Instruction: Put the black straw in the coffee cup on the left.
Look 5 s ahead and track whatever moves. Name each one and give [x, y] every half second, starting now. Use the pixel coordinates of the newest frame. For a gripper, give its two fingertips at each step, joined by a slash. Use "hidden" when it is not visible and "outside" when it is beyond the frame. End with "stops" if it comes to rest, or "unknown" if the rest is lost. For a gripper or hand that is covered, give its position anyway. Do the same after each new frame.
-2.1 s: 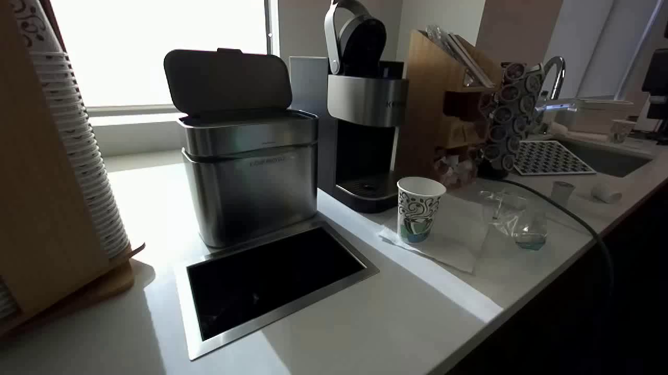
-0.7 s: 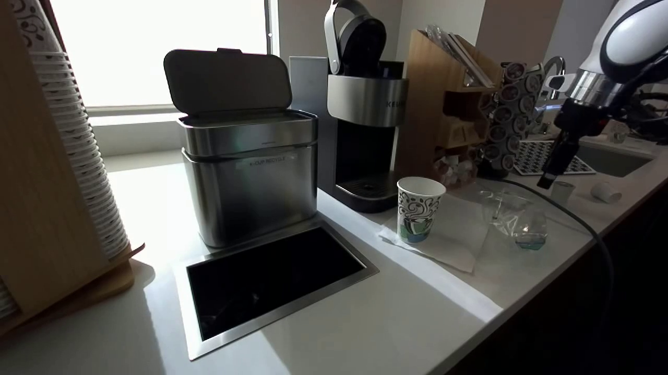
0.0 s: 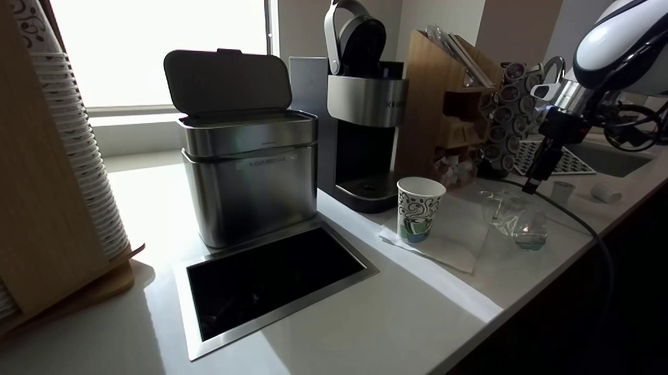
gripper: [529, 178]/[527, 192] [524, 176]/[522, 191] [530, 182]/[528, 194] [518, 197]/[518, 200] [505, 209]/[505, 209] [499, 216]/[499, 216] [495, 218]/[495, 218] [497, 218]/[497, 218] [503, 220]/[503, 220] [515, 222]/[515, 222] [526, 224]/[526, 224]

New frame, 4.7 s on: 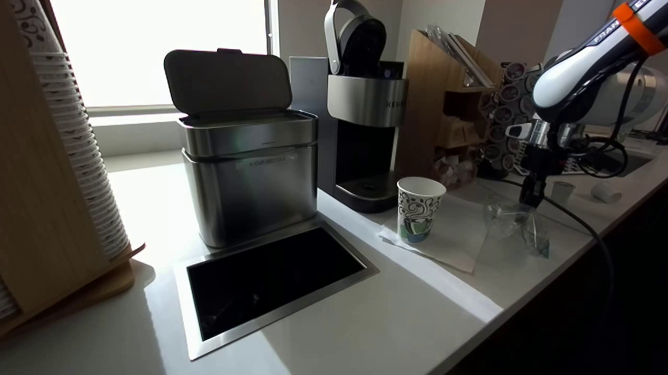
gripper: [519, 223]/[519, 223] [525, 224]/[525, 224] [509, 220]/[509, 220] [495, 213]/[495, 213] [489, 215]/[489, 215] [490, 214]/[490, 215] [490, 210]/[490, 210] [492, 213]/[492, 213] [494, 215]/[494, 215] stops

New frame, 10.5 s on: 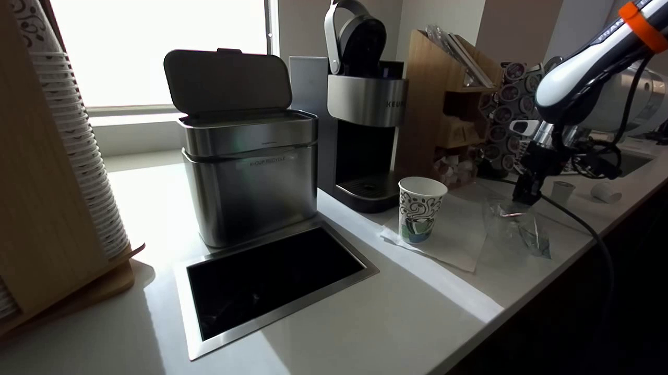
black straw: [514, 213] [520, 216] [527, 220] [531, 222] stops
gripper: [510, 218]/[510, 218] [524, 222]/[524, 223] [537, 226]/[537, 226] [545, 226]/[545, 227] [548, 224]/[548, 224] [545, 215]/[545, 216] [541, 204]/[538, 213] [534, 200]/[528, 213] [530, 203]/[522, 216] [523, 207]/[516, 218] [518, 215]/[515, 220]

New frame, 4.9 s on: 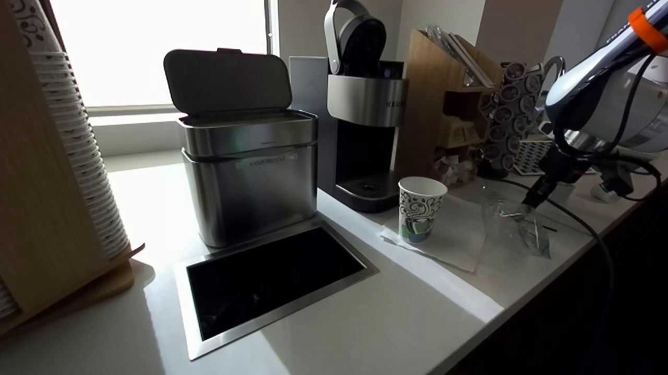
black straw: [532, 222] [532, 222] [532, 222] [532, 222] [532, 222] [532, 222] [532, 222] [531, 222] [524, 211] [515, 198] [498, 176]
gripper: [519, 214]/[515, 220] [519, 215]/[515, 220] [521, 212]/[516, 221] [522, 212]/[516, 222] [524, 210]/[516, 220] [524, 207]/[516, 215] [523, 213]/[517, 218] [520, 217]/[520, 218] [520, 217]/[519, 217] [512, 201]/[511, 202] [500, 168]/[500, 168]

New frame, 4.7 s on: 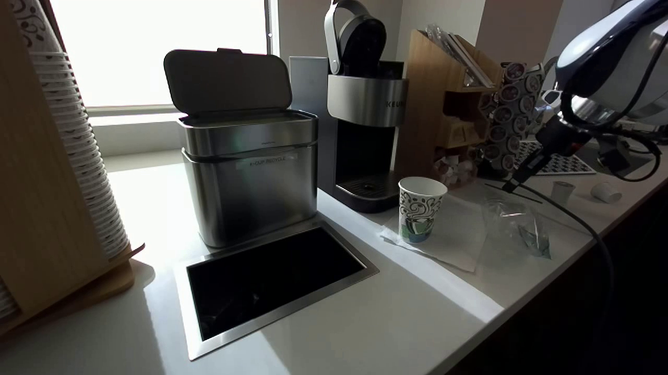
black straw: [512, 194] [491, 166] [469, 139] [461, 136] [460, 136] [458, 142] [446, 152] [429, 163] [412, 174] [408, 178] [417, 184]
gripper: [506, 191]/[506, 192] [496, 156]/[495, 156] [468, 134]/[468, 134] [456, 135]/[456, 135] [456, 132]/[456, 133] [458, 143]/[457, 144] [439, 140]/[439, 141] [418, 152]/[418, 152] [403, 164]/[402, 164] [399, 168]/[398, 168] [406, 168]/[405, 169]

